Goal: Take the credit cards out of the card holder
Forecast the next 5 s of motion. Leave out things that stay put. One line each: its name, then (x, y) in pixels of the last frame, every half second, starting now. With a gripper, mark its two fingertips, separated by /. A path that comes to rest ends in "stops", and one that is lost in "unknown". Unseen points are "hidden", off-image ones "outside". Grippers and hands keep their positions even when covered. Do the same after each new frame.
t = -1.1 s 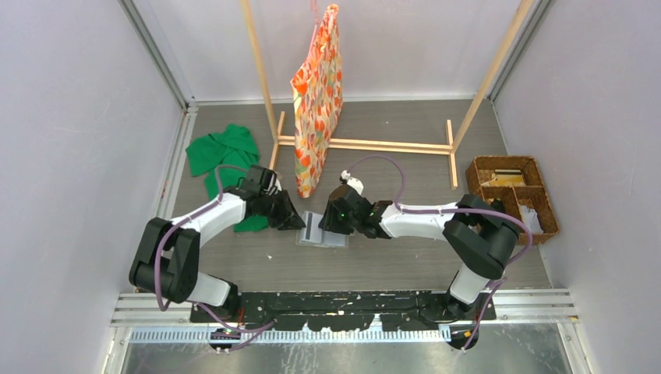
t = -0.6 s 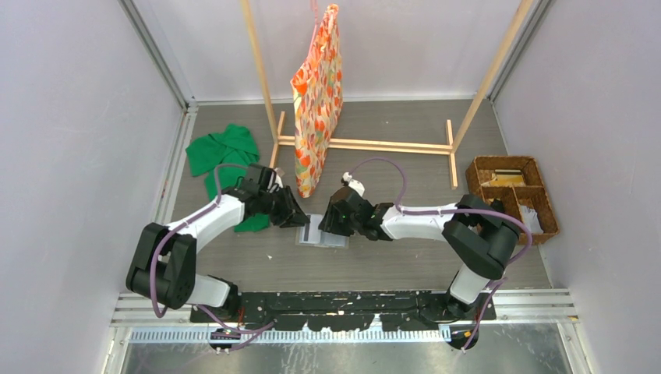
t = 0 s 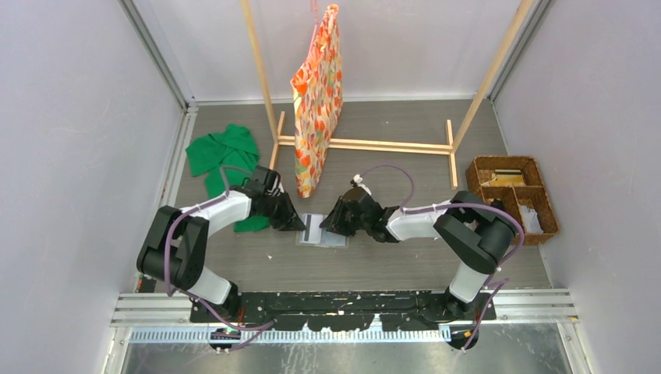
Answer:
white credit card with dark stripe: (314, 228) (317, 228) (320, 228) (323, 228) (324, 228) (324, 228) (327, 229) (345, 225) (375, 192) hidden (501, 174)
robot's right gripper: (322, 225)/(327, 227) (323, 225)/(325, 227) (325, 226)/(325, 226) (330, 227)/(330, 227) (334, 227)/(334, 227) (327, 223)/(332, 227) (334, 226)/(334, 226) (350, 227)/(350, 227) (388, 184)/(388, 184) (456, 166)/(456, 166) (515, 175)/(515, 175)

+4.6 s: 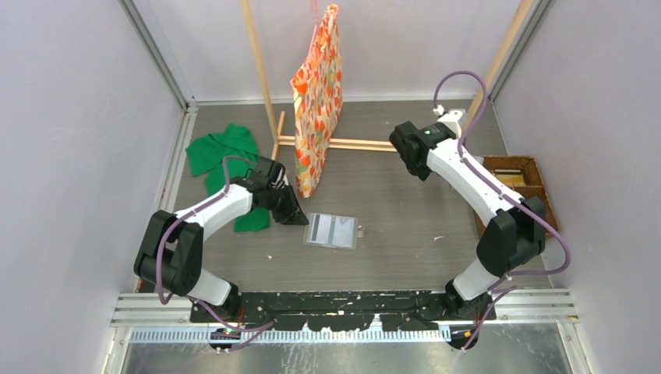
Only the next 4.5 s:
white credit card with dark stripe: (476, 165) (510, 177) (535, 187) (543, 206) (542, 214) (535, 215) (533, 217) stops
robot's left gripper: (306, 222)/(308, 222) (307, 223)/(309, 222) (308, 228)/(310, 227) (308, 229)/(310, 228) (308, 229)/(310, 228) (309, 229)/(311, 228) (309, 228)/(311, 227) (301, 209)/(303, 209) (274, 195)/(277, 195) (253, 194)/(257, 193)
robot's right gripper: (473, 168)/(473, 168) (522, 174)/(522, 174) (526, 189)/(526, 189) (531, 202)/(531, 202) (535, 209)/(535, 209) (533, 205)/(535, 207) (528, 196)/(536, 201) (470, 151)/(492, 163) (409, 189)/(439, 204) (404, 190)/(434, 202)

